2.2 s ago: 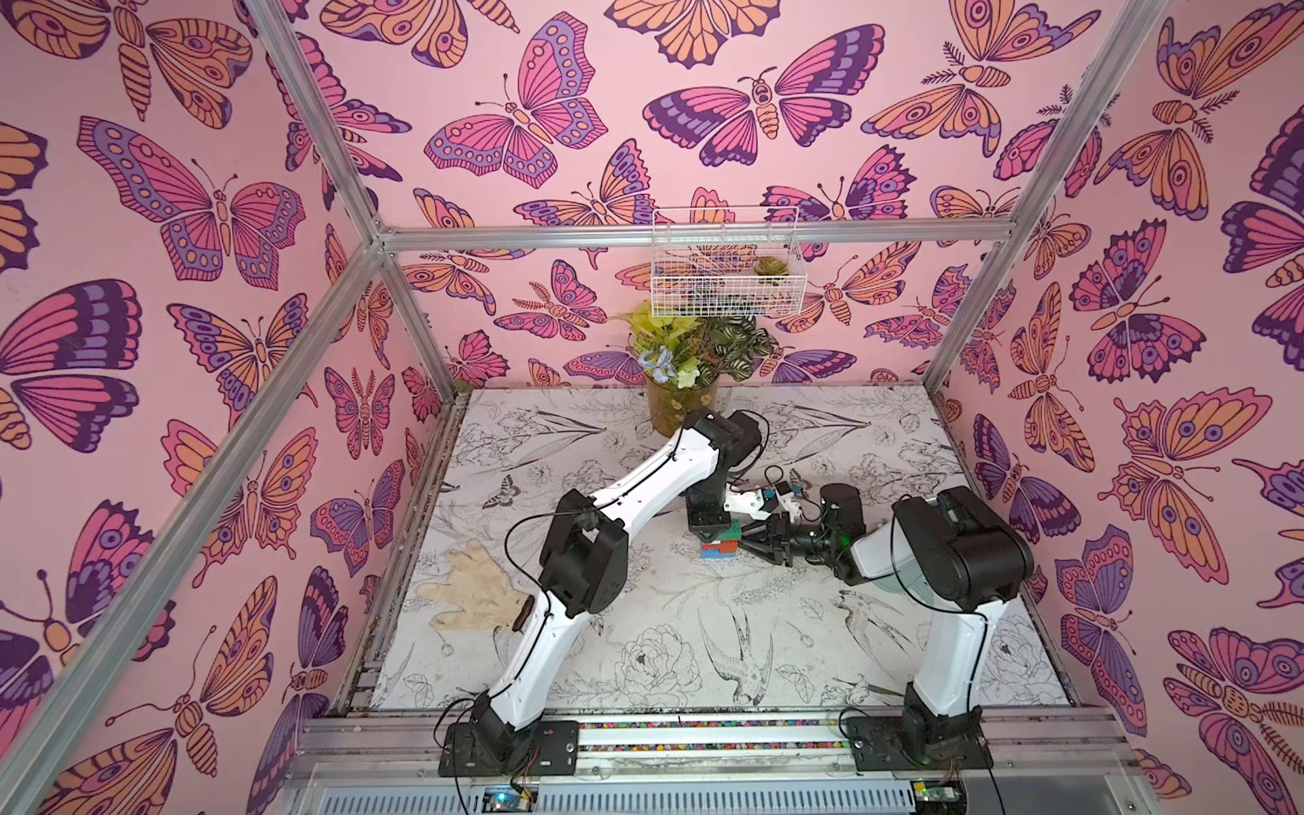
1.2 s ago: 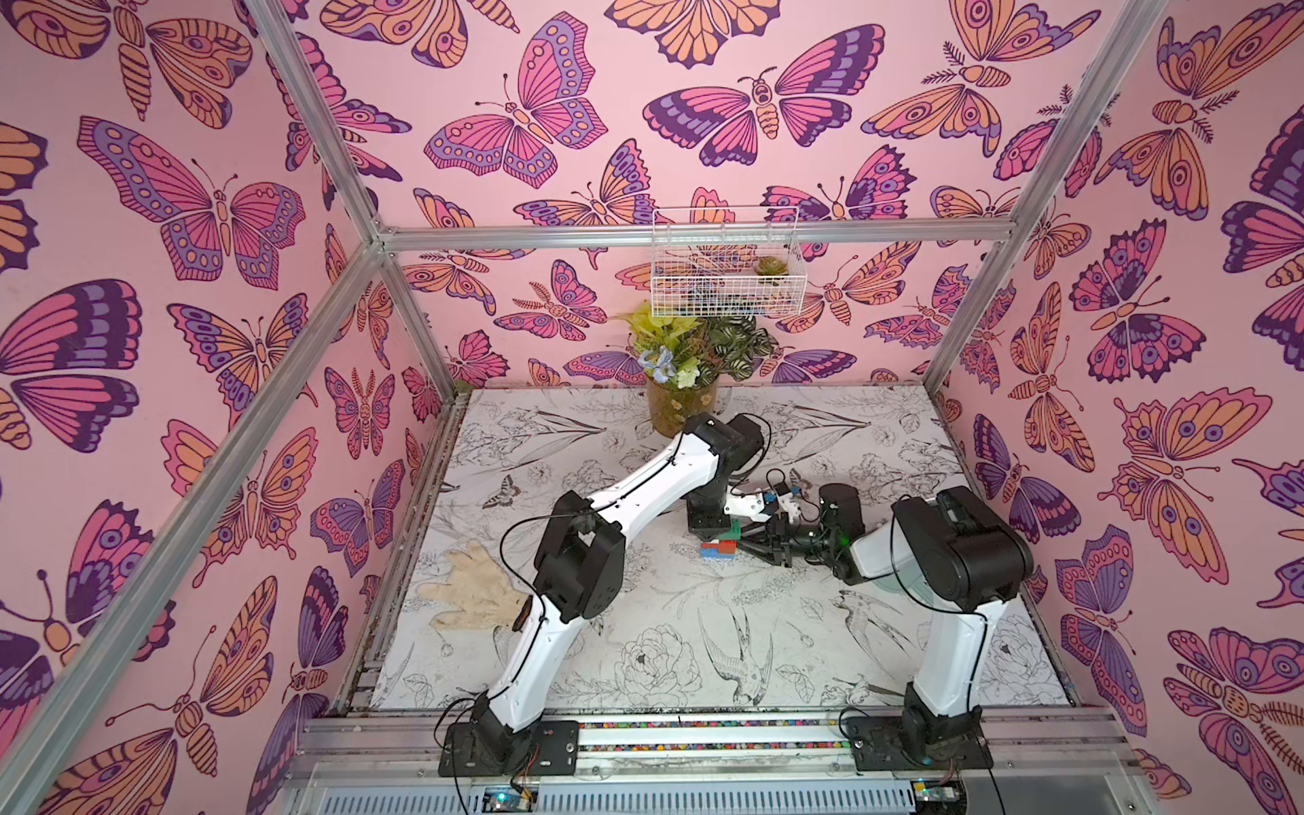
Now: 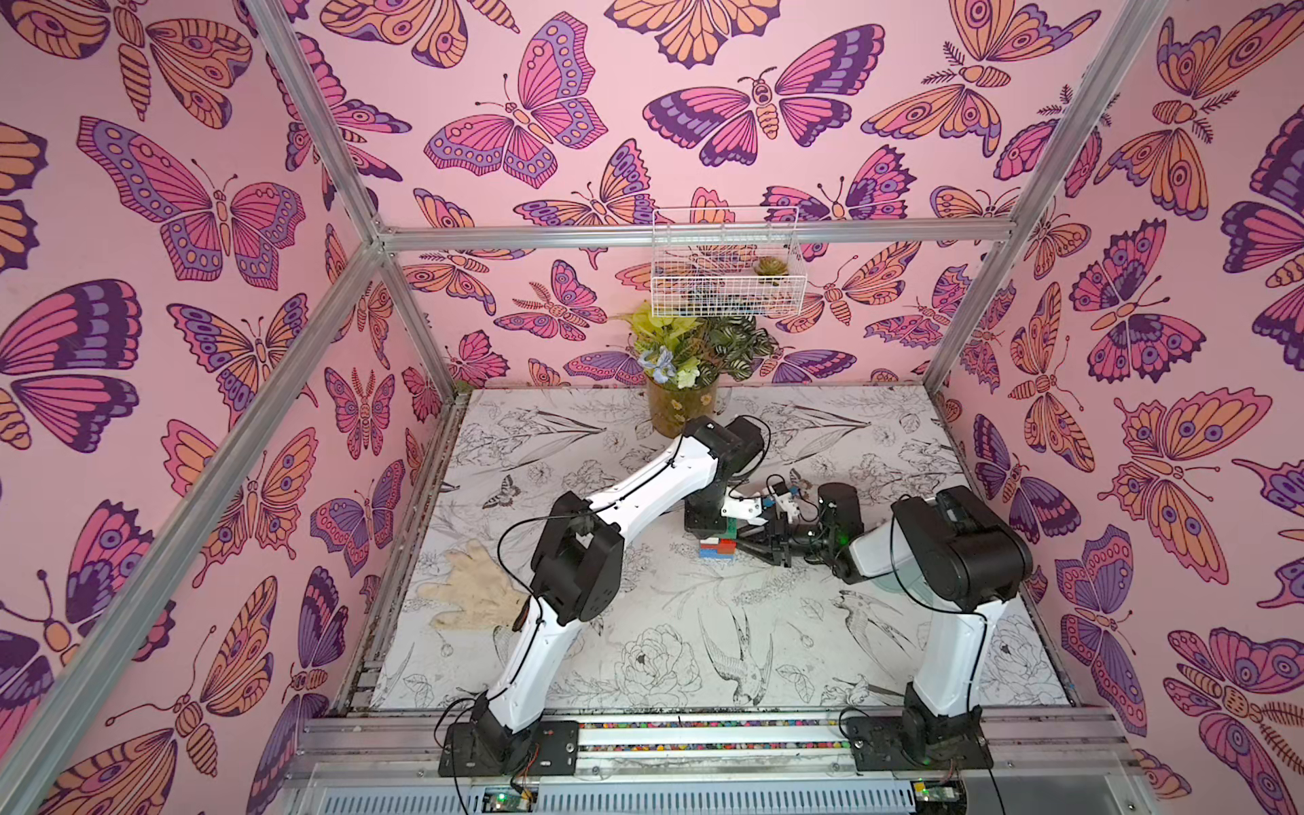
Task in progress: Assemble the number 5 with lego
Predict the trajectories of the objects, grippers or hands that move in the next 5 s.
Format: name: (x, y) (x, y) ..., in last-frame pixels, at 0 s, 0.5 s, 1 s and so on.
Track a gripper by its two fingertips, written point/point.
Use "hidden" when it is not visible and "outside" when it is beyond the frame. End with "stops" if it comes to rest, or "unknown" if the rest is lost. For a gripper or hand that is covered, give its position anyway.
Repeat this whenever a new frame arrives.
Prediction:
robot's left gripper: (705, 524)/(705, 539) (705, 526)/(705, 542) (706, 527)/(706, 542) (706, 527)/(706, 542) (705, 526)/(706, 541) (709, 522)/(710, 555) (712, 512)/(715, 559) (714, 498)/(717, 546) (699, 465)/(711, 516) (666, 484)/(696, 530) (659, 518)/(698, 554)

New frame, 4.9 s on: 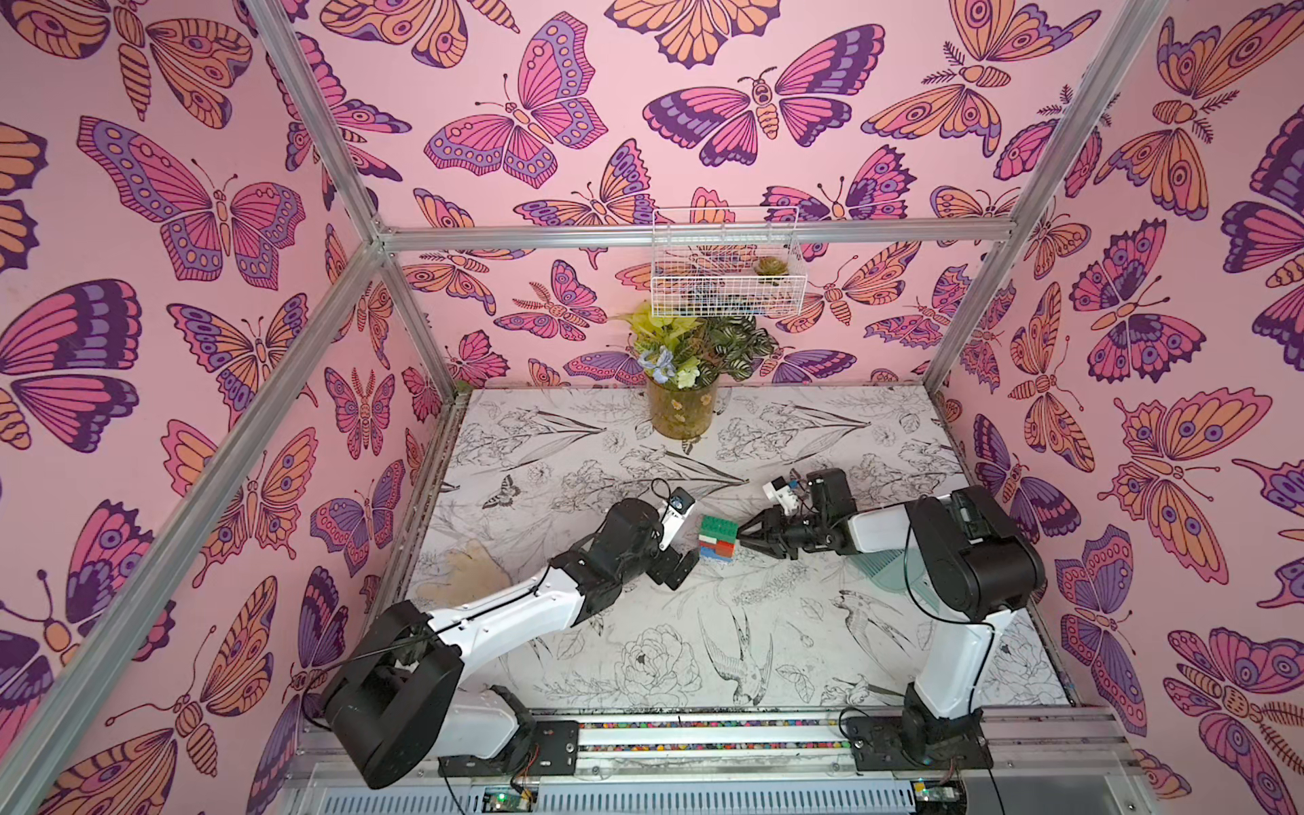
multicolored lego brick assembly: (717, 538) (711, 542) (709, 542) (709, 542) (709, 542) (709, 542) (698, 545) (687, 547) (656, 578) (611, 628) (612, 634)
robot's left gripper: (658, 514)/(697, 550) (671, 548)/(705, 586) (683, 544)/(714, 581) (694, 533)/(723, 568) (697, 533)/(725, 564) (703, 531)/(726, 558) (705, 533)/(726, 556) (691, 519)/(717, 538) (615, 599)/(651, 604) (594, 627)/(632, 629) (599, 638)/(636, 638)

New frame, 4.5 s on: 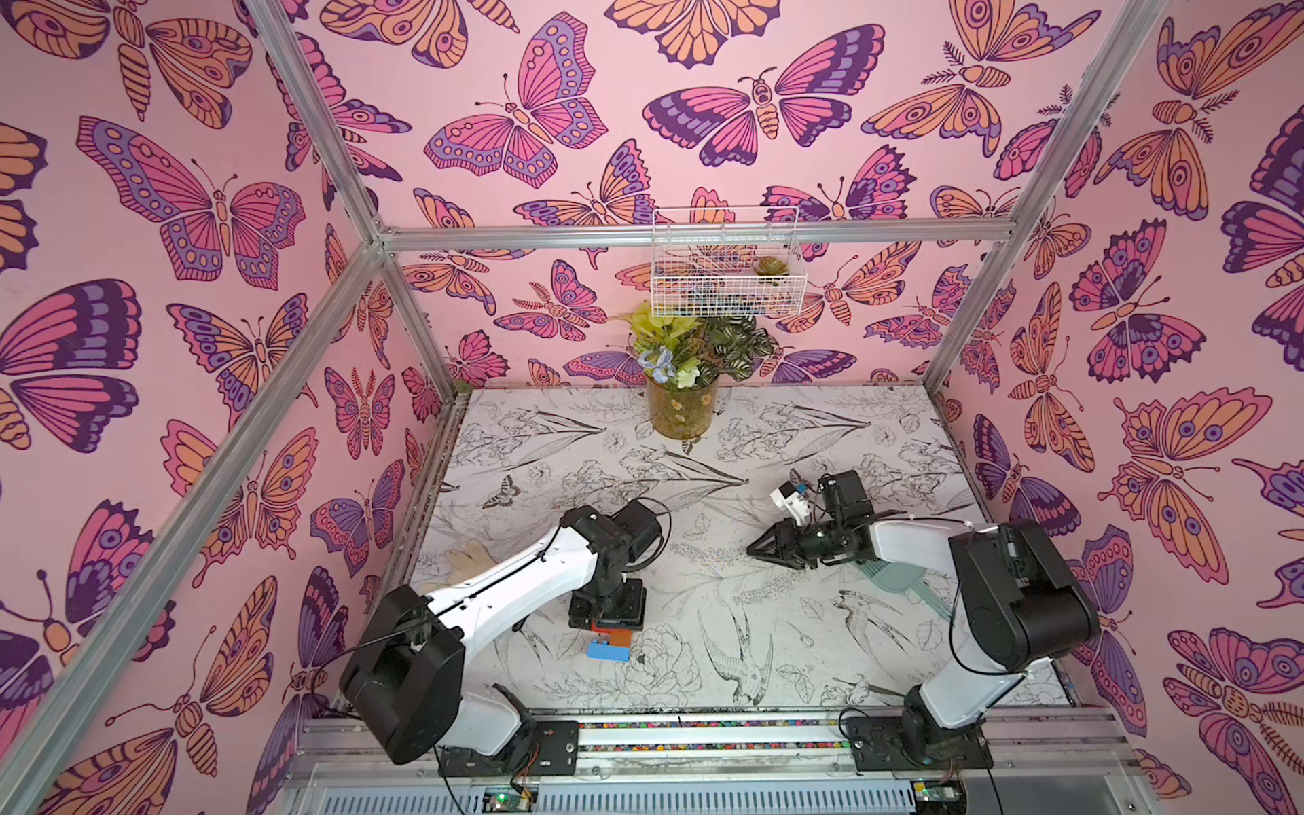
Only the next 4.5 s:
robot's left gripper: (594, 627)/(632, 629) (599, 638)/(636, 638) (595, 647)/(632, 647) (596, 650)/(634, 650) (587, 648)/(643, 649) (588, 510)/(641, 522) (516, 503)/(567, 506) stops
robot's right gripper: (748, 551)/(756, 555) (749, 551)/(756, 555) (749, 551)/(756, 555) (749, 551)/(757, 555) (751, 555)/(759, 559) (758, 528)/(792, 534) (812, 505)/(860, 508) (846, 493)/(899, 502) (867, 506)/(919, 518) (858, 494)/(908, 502)

